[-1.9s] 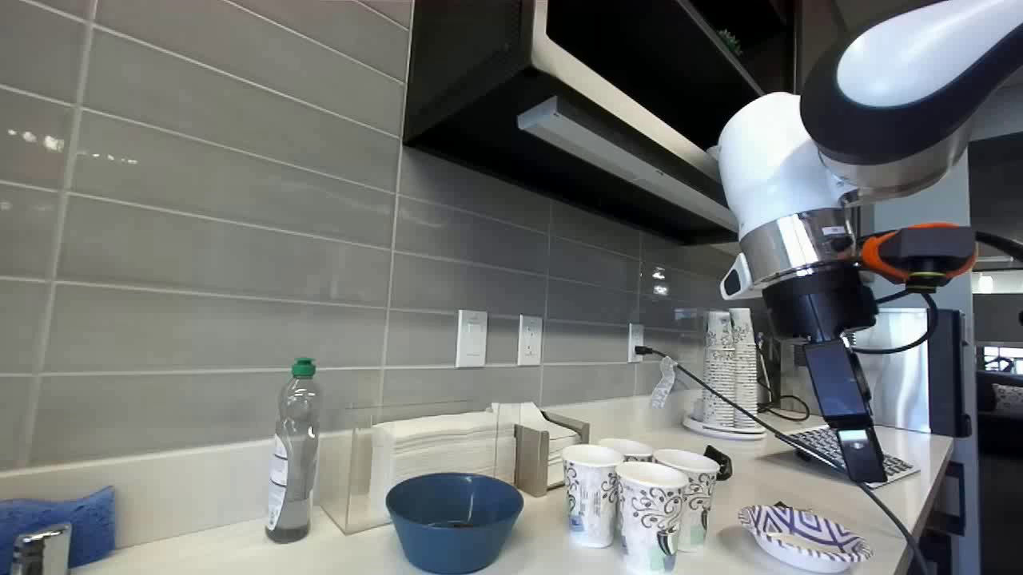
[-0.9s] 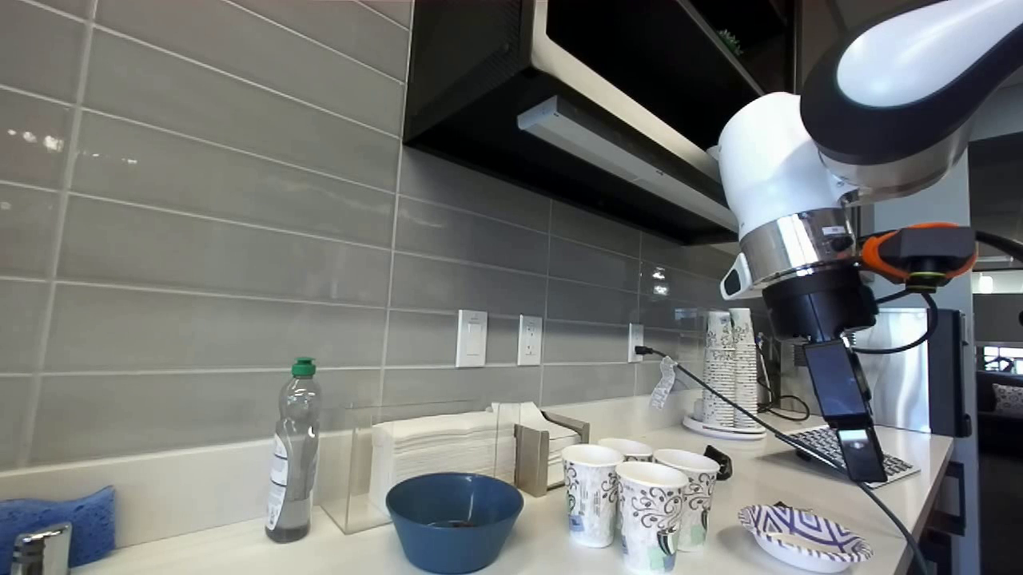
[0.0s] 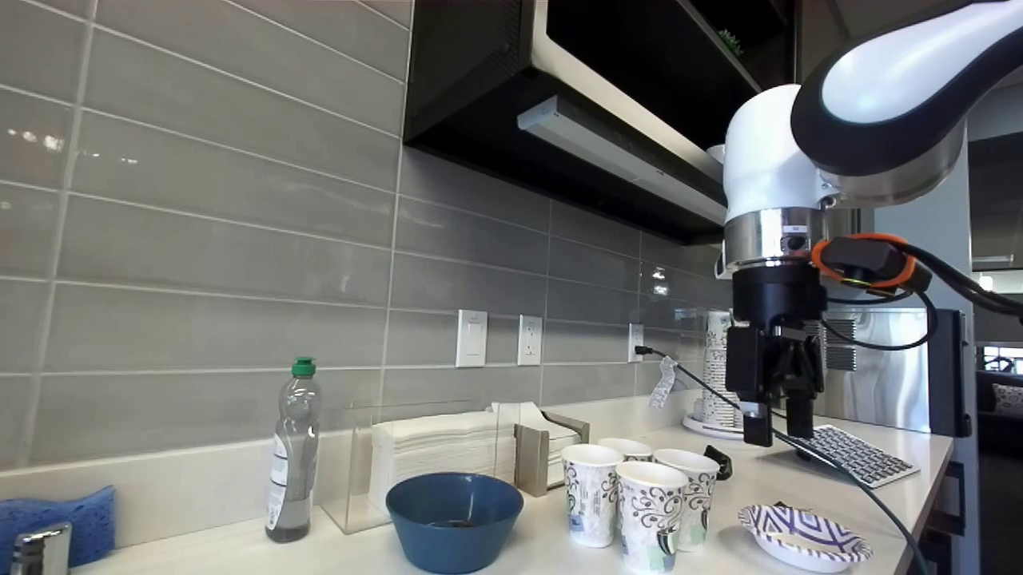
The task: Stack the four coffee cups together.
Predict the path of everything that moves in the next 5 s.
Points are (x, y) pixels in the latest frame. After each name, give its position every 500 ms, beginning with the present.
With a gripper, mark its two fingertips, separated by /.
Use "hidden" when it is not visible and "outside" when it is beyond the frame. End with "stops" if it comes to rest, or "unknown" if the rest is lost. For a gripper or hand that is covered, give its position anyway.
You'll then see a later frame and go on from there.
gripper: (800, 436)/(760, 444) (785, 452)/(726, 455) (756, 456)/(691, 454) (743, 473)/(676, 469) (742, 481)/(673, 473) (736, 481)/(666, 471) (747, 490)/(677, 481) (725, 492)/(676, 485) (717, 491)/(651, 481) (704, 500)/(671, 495) (700, 494)/(698, 494)

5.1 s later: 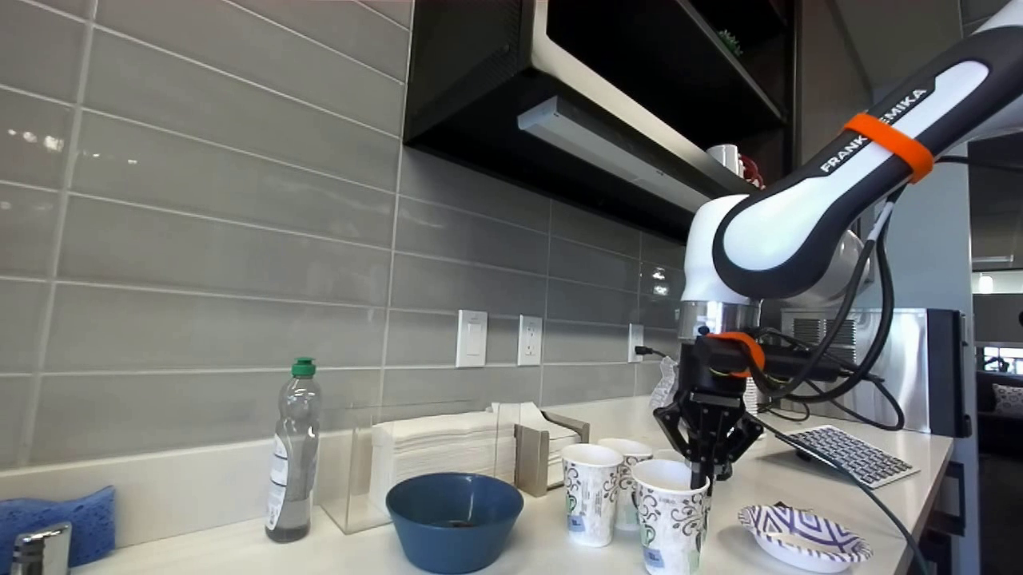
patterned paper coffee cup: (670, 519) (698, 493) (710, 439) (716, 420) (715, 404) (699, 412) (690, 433) (687, 467) (684, 492) stops
gripper: (703, 493)/(701, 492) (732, 460)/(730, 460) (740, 407)/(739, 407) (749, 389)/(747, 389) (749, 369)/(747, 368) (728, 382)/(726, 382) (722, 395)/(720, 395) (725, 406)/(721, 405) (736, 417)/(700, 409) (745, 432)/(685, 419) (752, 464)/(690, 453)

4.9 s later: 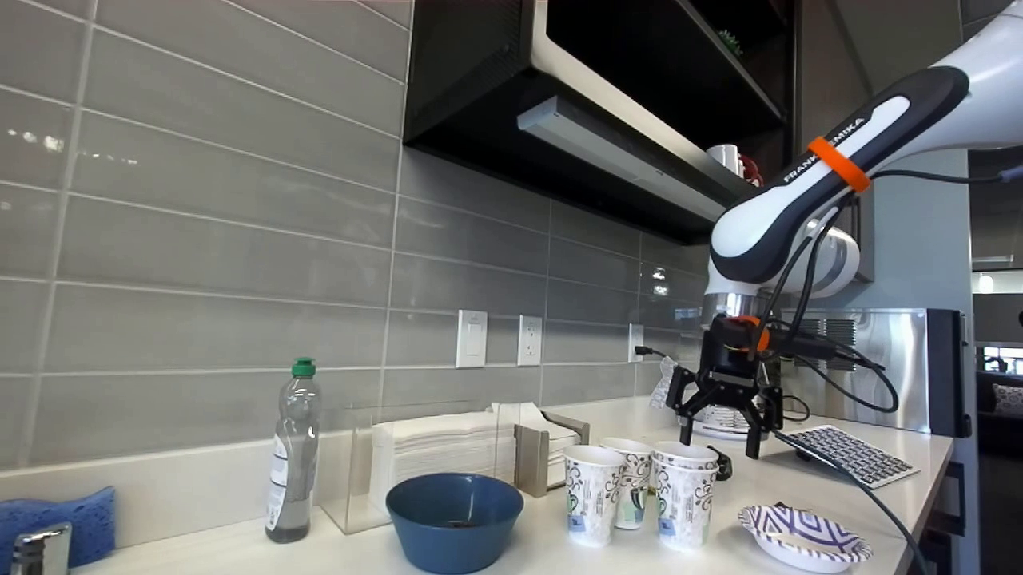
patterned paper coffee cup: (684, 492) (684, 492) (694, 493) (699, 468) (693, 421) (663, 379) (637, 367) (617, 385) (607, 400) (599, 429) (591, 478)
patterned paper coffee cup: (684, 500) (684, 500) (694, 503) (698, 479) (693, 430) (662, 389) (636, 377) (615, 395) (605, 410) (598, 438) (591, 486)
gripper: (751, 457)/(689, 445) (749, 480)/(700, 472) (734, 485)/(719, 483) (728, 460)/(725, 459) (725, 407)/(722, 406) (693, 362)/(691, 362) (666, 348)/(663, 348) (643, 373)/(641, 373) (632, 384)/(630, 384) (628, 396)/(621, 396) (642, 391)/(611, 388)

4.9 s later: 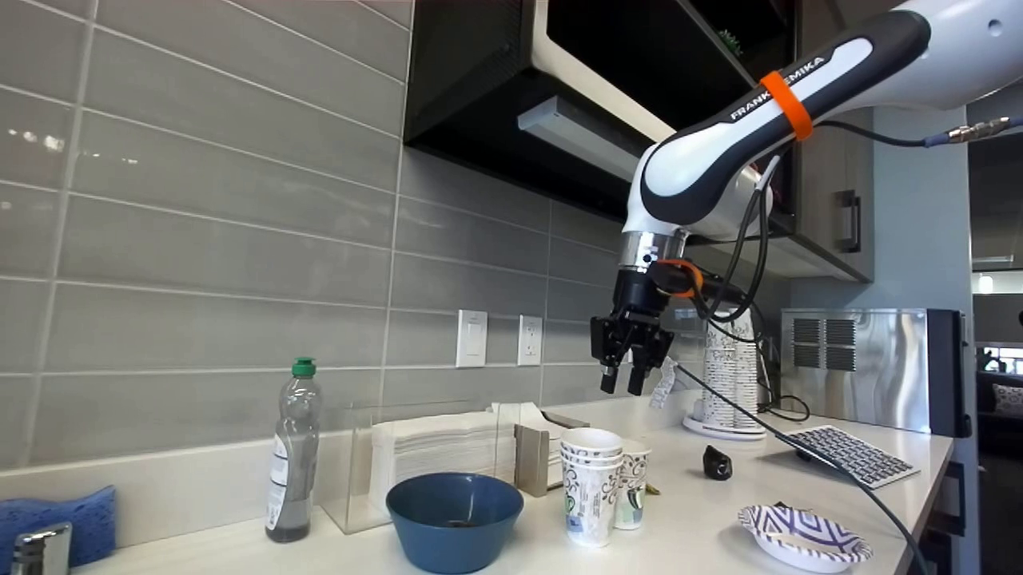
patterned paper coffee cup: (625, 482) (625, 482) (625, 482) (625, 482) (630, 481) (636, 474) (643, 441) (631, 384) (608, 363) (601, 374) (604, 387)
gripper: (635, 394)/(610, 392) (656, 387)/(611, 383) (678, 408)/(629, 403) (683, 448)/(632, 441) (675, 465)/(648, 462) (665, 456)/(661, 455) (670, 424)/(668, 423) (657, 360)/(656, 360) (629, 338)/(627, 337) (622, 349)/(621, 349) (626, 361)/(624, 361)

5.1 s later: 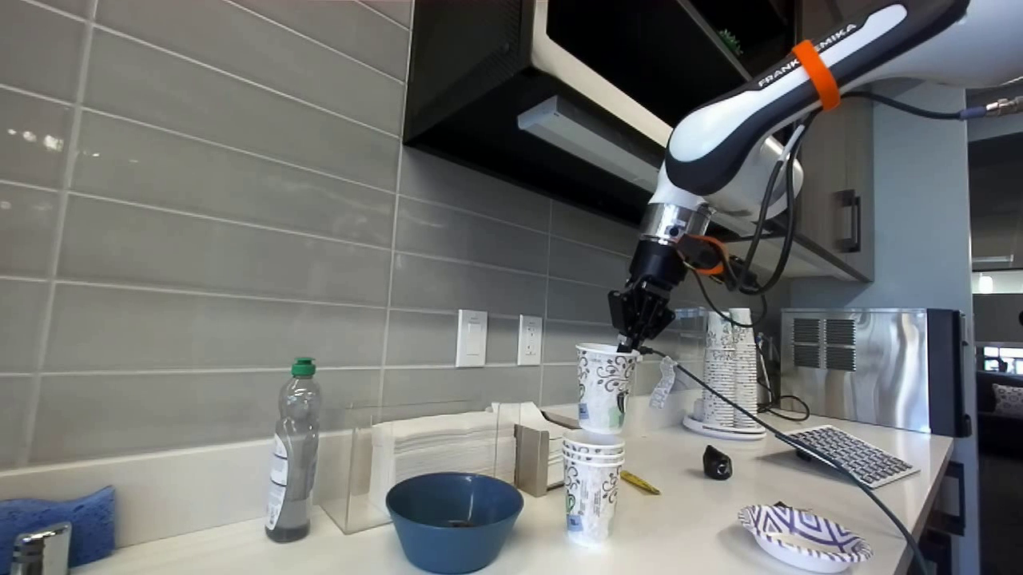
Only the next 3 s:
patterned paper coffee cup: (604, 388) (603, 402) (598, 433) (594, 465) stops
gripper: (626, 363)/(624, 363) (624, 375)/(622, 374) (626, 384)/(617, 382) (635, 380)/(606, 373) (655, 361)/(623, 349) (692, 357)/(663, 343) unknown

